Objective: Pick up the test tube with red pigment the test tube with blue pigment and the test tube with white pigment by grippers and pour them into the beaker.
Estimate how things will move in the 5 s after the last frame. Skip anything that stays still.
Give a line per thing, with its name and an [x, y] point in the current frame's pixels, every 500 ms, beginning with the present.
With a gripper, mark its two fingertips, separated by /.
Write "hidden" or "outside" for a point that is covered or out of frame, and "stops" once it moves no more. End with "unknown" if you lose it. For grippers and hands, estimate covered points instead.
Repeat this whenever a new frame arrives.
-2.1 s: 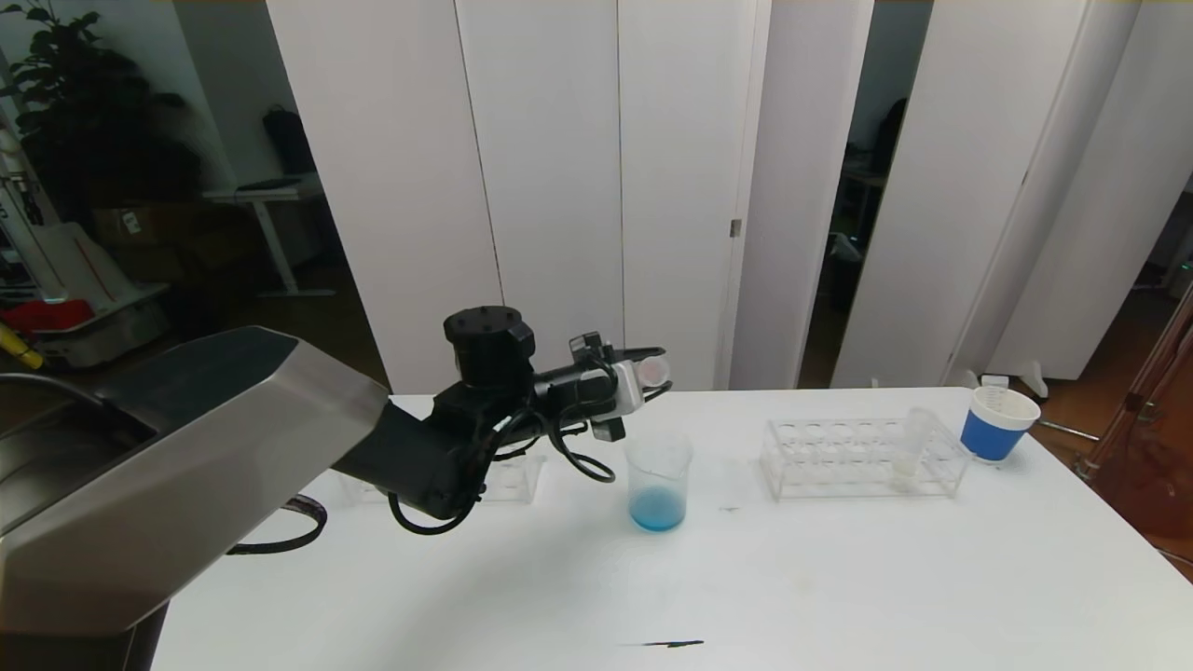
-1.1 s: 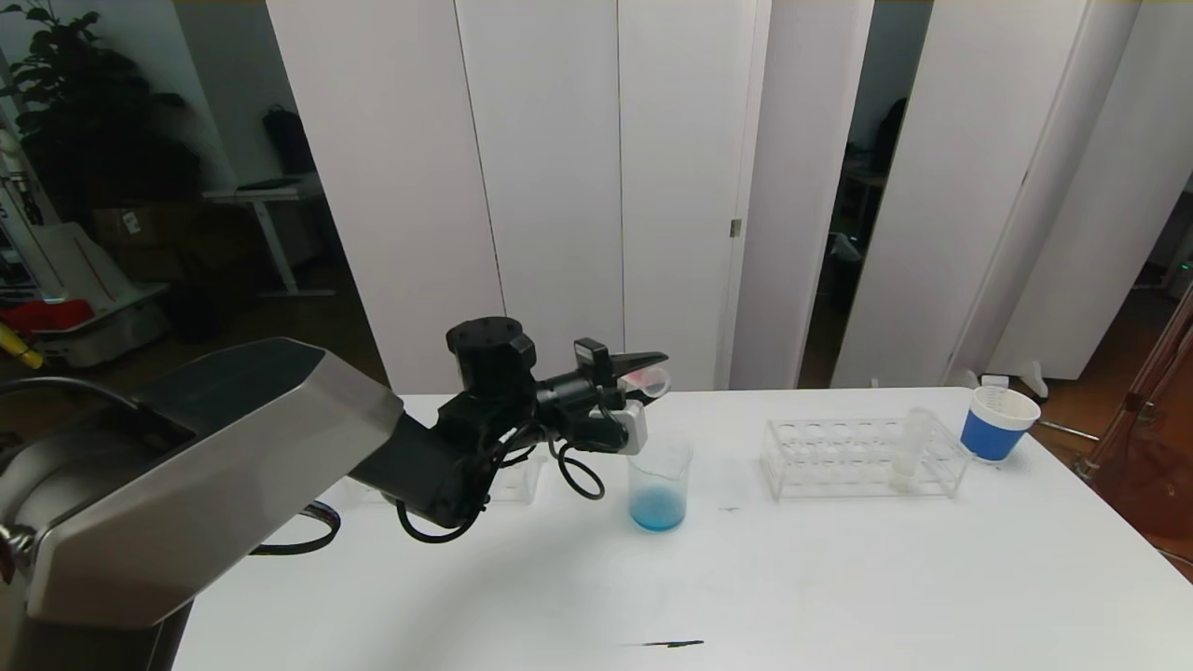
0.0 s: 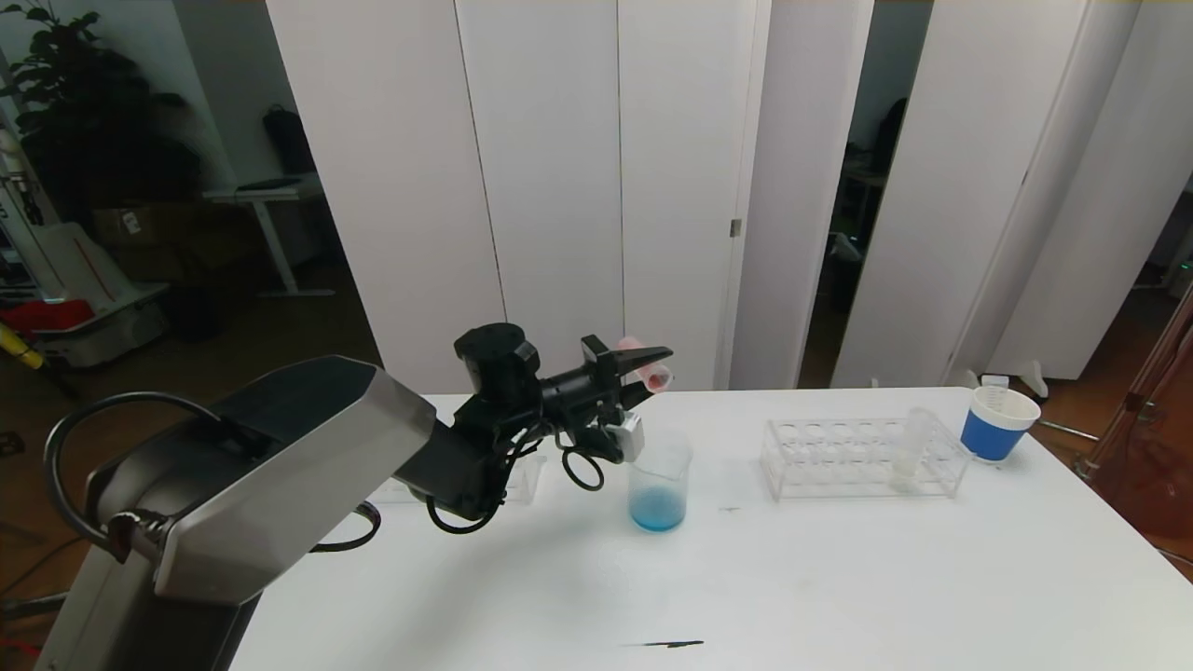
test tube with red pigment: [643, 363] [639, 360] [641, 360] [639, 358] [638, 355] [637, 352] [635, 350] [634, 349] [632, 348] [624, 345] [592, 311]
left gripper: [673, 350]/[664, 384] [669, 349]/[660, 380] [671, 349]/[660, 380] [669, 347]/[658, 378] [668, 344]/[657, 376] [666, 341]/[655, 373] [665, 339]/[654, 371] [664, 338]/[653, 370] [662, 336]/[651, 368] [654, 331]/[646, 363] [607, 285]/[617, 314]

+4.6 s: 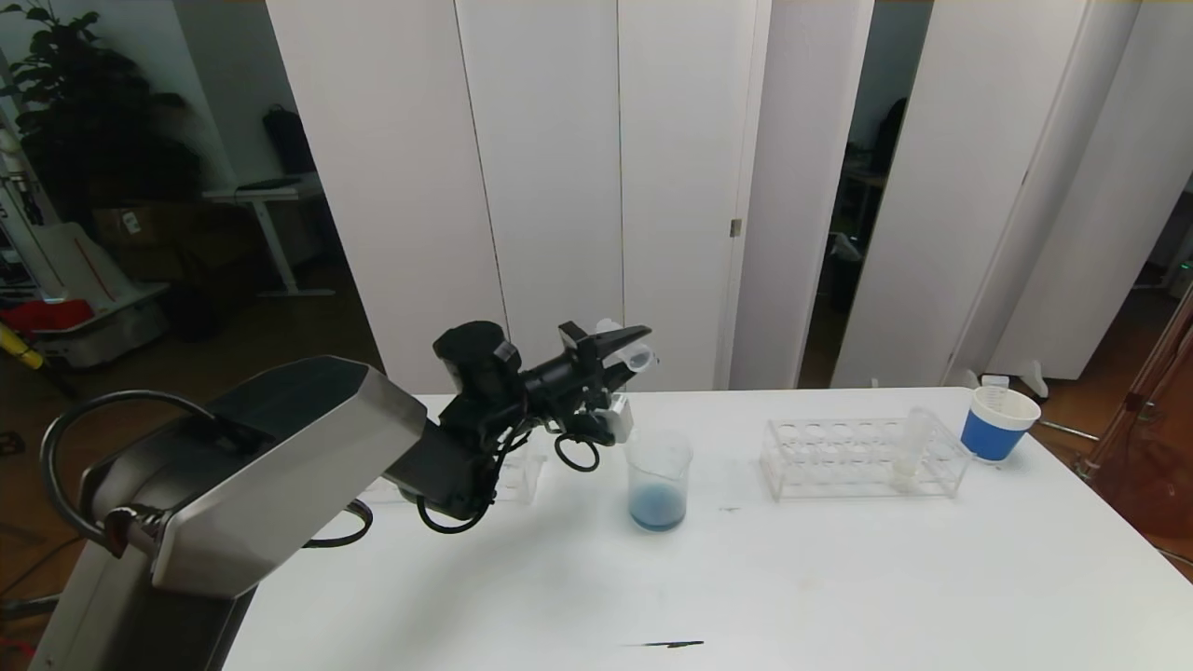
test tube with red pigment: [623, 345] [583, 303] [518, 307] [452, 341] [409, 359] [332, 328] [250, 317] [233, 337] [251, 369] [270, 394] [280, 410]
left gripper: [652, 330]/[645, 362] [592, 277]/[608, 303] [509, 287]/[540, 301] [439, 328]/[474, 334] [395, 342]/[433, 344] [314, 307]/[355, 306] [232, 295]/[273, 292] [215, 318]/[256, 314] [233, 352]/[272, 348] [252, 377]/[291, 372] [262, 390]/[301, 384]

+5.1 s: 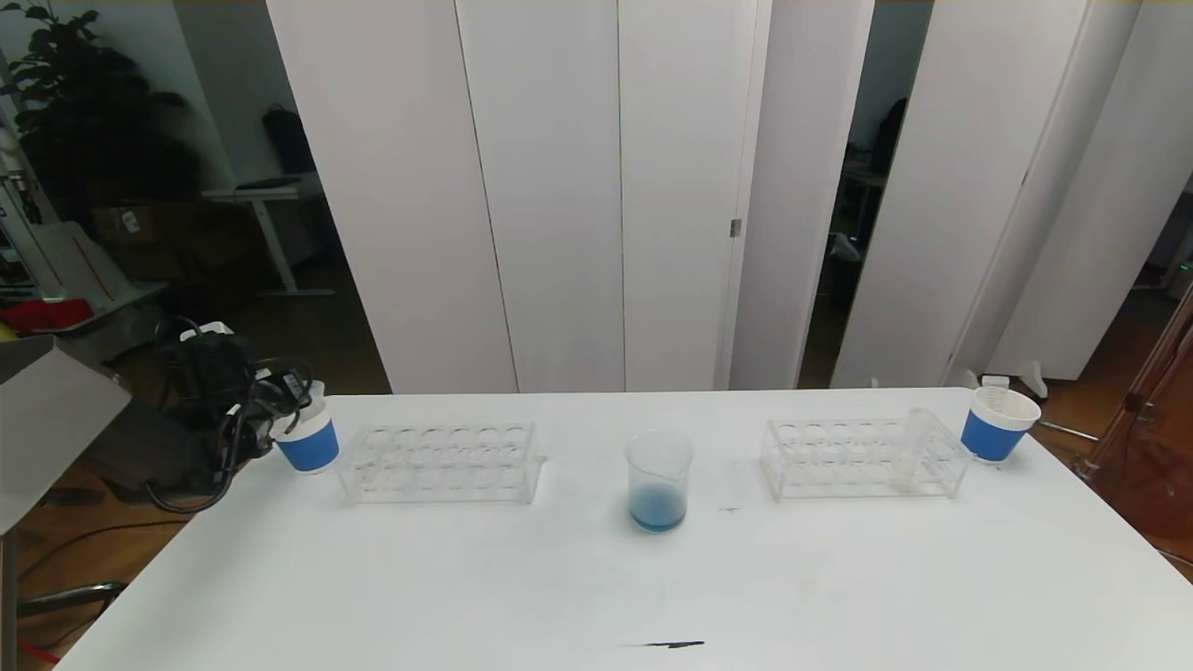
left gripper: [263, 391]/[302, 386] [251, 391]/[309, 384] [232, 378]/[305, 368] [213, 364]/[299, 352] [196, 341]/[292, 328] [156, 387]/[259, 371] outside outside outside outside outside

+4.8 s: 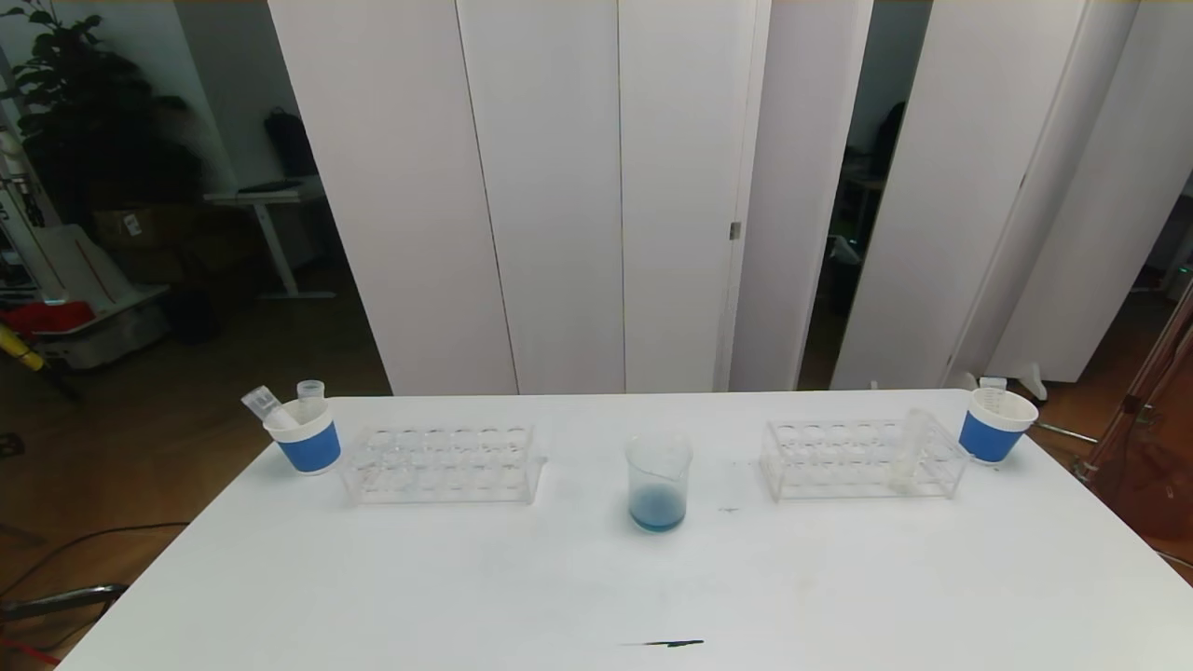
right gripper: outside outside outside outside outside outside outside [999, 343]/[1100, 350] [978, 358]/[1077, 365] [939, 387]/[1033, 391] [900, 416]/[990, 418]

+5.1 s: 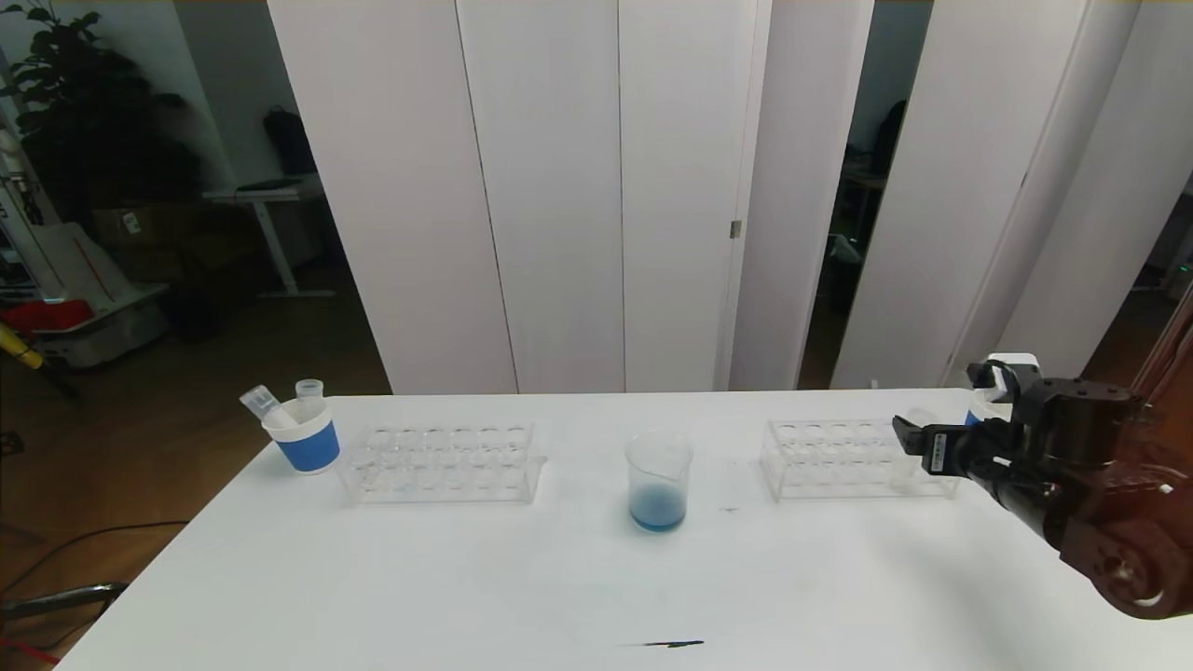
test tube with white pigment: [913, 449] [913, 449] [913, 449] [913, 449] [913, 449] [913, 449] [919, 422] [927, 381] [910, 329] [871, 267] [803, 287]
right gripper: [895, 419]/[984, 421] [879, 426]/[967, 426] [870, 428]/[957, 428] [864, 429]/[950, 429] [883, 431]/[933, 431] [890, 432]/[927, 432] [896, 406]/[932, 406] [904, 365]/[941, 367] [883, 314]/[920, 314] [836, 254]/[874, 248] [773, 276]/[809, 267]

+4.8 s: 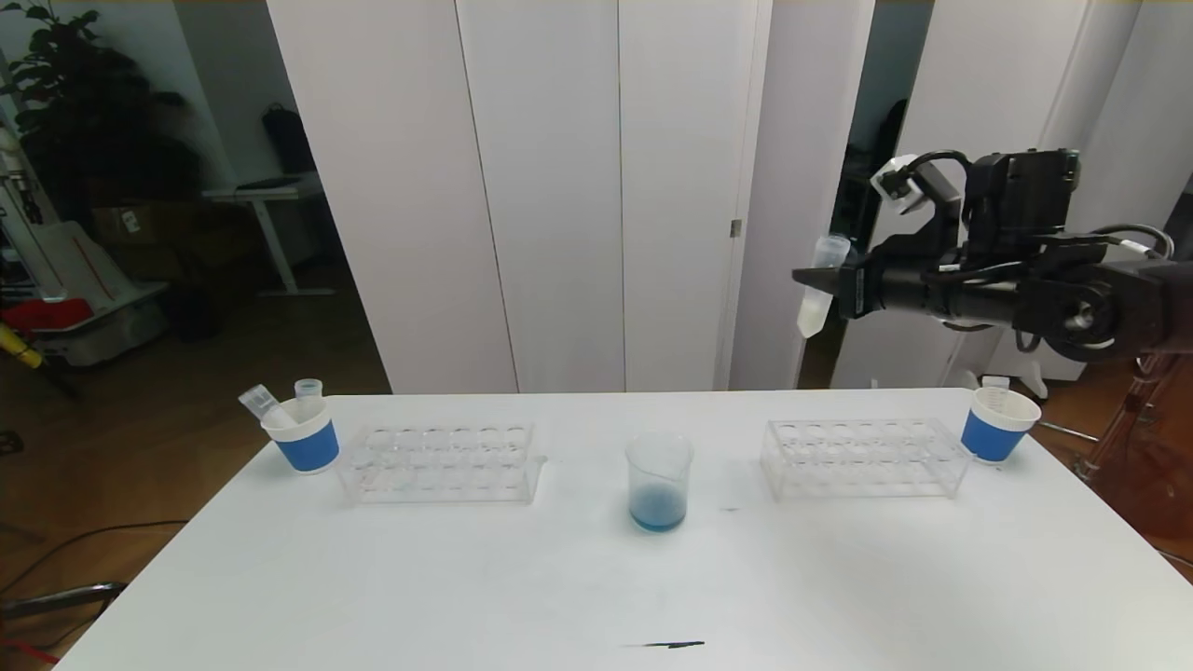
test tube with white pigment: [822, 287] [773, 286] [723, 305] [711, 332] [697, 344] [687, 353] [683, 354] [680, 345] [678, 342] stops
right gripper: [792, 274]/[829, 267] [743, 279]/[779, 267] [693, 305]/[722, 284] [681, 343]/[696, 312] [670, 354]/[678, 324] [664, 361]/[669, 331] [664, 363]/[664, 334] [663, 359]/[658, 330] [661, 355]/[653, 327] stops

